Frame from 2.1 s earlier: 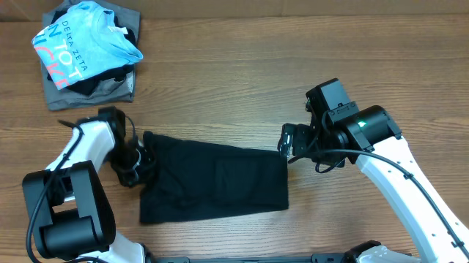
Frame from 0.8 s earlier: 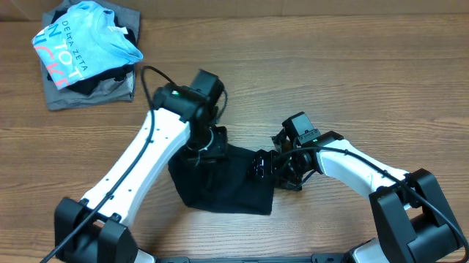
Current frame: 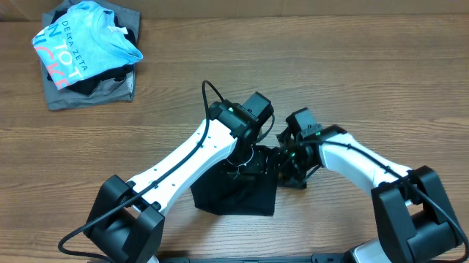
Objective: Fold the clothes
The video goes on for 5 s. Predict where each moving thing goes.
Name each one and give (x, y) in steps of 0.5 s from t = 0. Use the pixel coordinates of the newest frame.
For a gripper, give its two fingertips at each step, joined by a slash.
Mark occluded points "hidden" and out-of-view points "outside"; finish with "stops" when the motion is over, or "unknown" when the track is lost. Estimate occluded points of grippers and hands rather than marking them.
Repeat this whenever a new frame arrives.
robot's left gripper: (249, 179)/(253, 179) (246, 186)/(266, 186) (229, 169)/(260, 170) (196, 157)/(231, 158) (230, 174)/(231, 174) (238, 206)/(252, 210) (244, 192)/(258, 195) (160, 147)/(199, 136) (147, 178)/(182, 164) (147, 181)/(182, 167) (146, 182)/(181, 167)
robot's right gripper: (252, 172)/(279, 183) (297, 119)/(324, 137) (314, 116)/(339, 135) (314, 116)/(339, 134) (314, 115)/(339, 134) (314, 114)/(339, 133) (314, 113)/(339, 131) (284, 137)/(315, 148) (240, 156)/(267, 156) (231, 173)/(248, 172) (246, 174)/(246, 174)

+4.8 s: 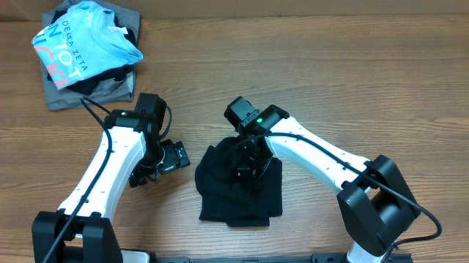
black garment: (239, 183) (239, 183) (239, 183) (239, 183) (239, 183) (243, 183) (259, 186) (263, 188) (267, 190) stops
robot's right gripper: (241, 171)/(241, 171) (244, 165)/(244, 165) (236, 163)/(247, 164) (244, 169)/(244, 169) (245, 163)/(245, 163) (262, 166)/(262, 166) (285, 169)/(285, 169) (303, 203)/(304, 203) (291, 207)/(329, 217) (260, 188)/(299, 190) (258, 213)/(283, 212)

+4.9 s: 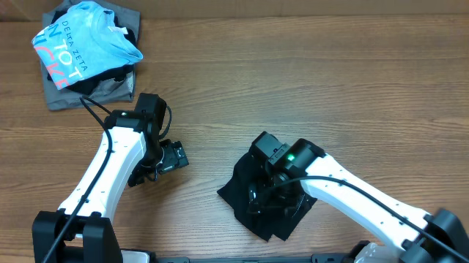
black garment: (267, 190) (267, 190) (267, 190) (267, 190) (267, 190) (272, 199) (281, 206) (287, 208) stops
robot's right gripper: (254, 211)/(288, 209) (281, 223)/(286, 223) (282, 234)/(284, 234) (247, 215)/(278, 218) (257, 224)/(273, 226) (284, 236)/(284, 236) (309, 246)/(309, 246) (316, 222)/(329, 230) (317, 185)/(352, 209) (286, 144)/(319, 154) (300, 150)/(313, 152)

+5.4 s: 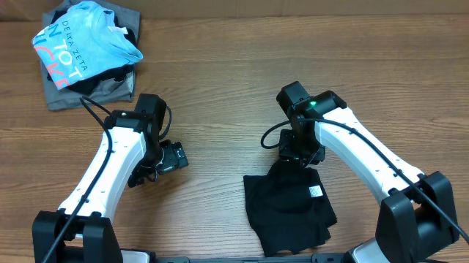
black garment: (289, 207) (289, 207) (291, 204) (297, 194) (297, 194) (297, 194) (297, 194) (297, 194) (303, 195) (310, 195) (317, 192)
robot's right gripper: (287, 159)/(302, 161) (293, 166)/(294, 166) (313, 153)/(313, 153) (327, 153)/(345, 159) (332, 152)/(371, 172) (309, 201)/(336, 207) (299, 205)/(324, 212) (313, 215)/(321, 218) (331, 223)/(331, 223) (337, 207)/(337, 207) (350, 198)/(351, 201)

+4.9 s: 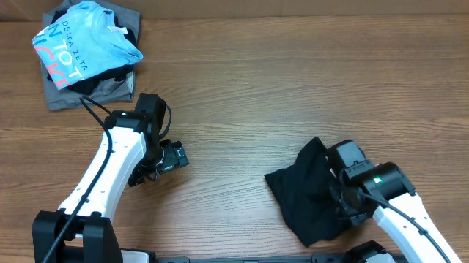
black garment: (314, 194) (331, 187) (331, 187) (331, 187) (331, 187) (334, 183) (341, 174) (345, 172) (347, 172) (347, 170) (347, 167)
robot's right gripper: (345, 200)/(346, 202) (368, 179)/(371, 189) (390, 156)/(409, 193) (331, 182)/(361, 211) (331, 192)/(341, 203) (353, 194)/(353, 194) (363, 175)/(363, 175) (372, 150)/(388, 181) (370, 122)/(396, 153) (341, 151)/(349, 159) (335, 137)/(341, 143)

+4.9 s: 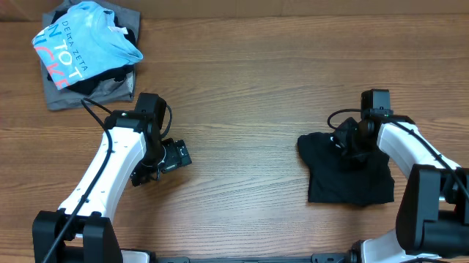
black garment: (347, 168) (347, 163) (347, 163) (347, 163) (346, 159) (346, 159) (346, 159) (324, 158) (303, 156) (268, 168) (260, 171)
robot's left gripper: (150, 180)/(184, 165) (150, 180)/(184, 165) (151, 179)/(184, 164) (150, 179)/(184, 165) (151, 178)/(185, 164) (205, 136)/(234, 132) (213, 162)/(244, 161) (208, 164)/(240, 163) (208, 163)/(240, 162) (205, 161)/(237, 160) (202, 137)/(232, 139)
robot's right gripper: (335, 140)/(342, 146) (349, 95)/(363, 106) (373, 126)/(373, 126) (372, 155)/(373, 155) (368, 145)/(373, 150) (375, 90)/(396, 114) (375, 142)/(375, 142) (371, 167)/(371, 167) (330, 162)/(330, 162) (280, 179)/(281, 179) (284, 182)/(285, 183)

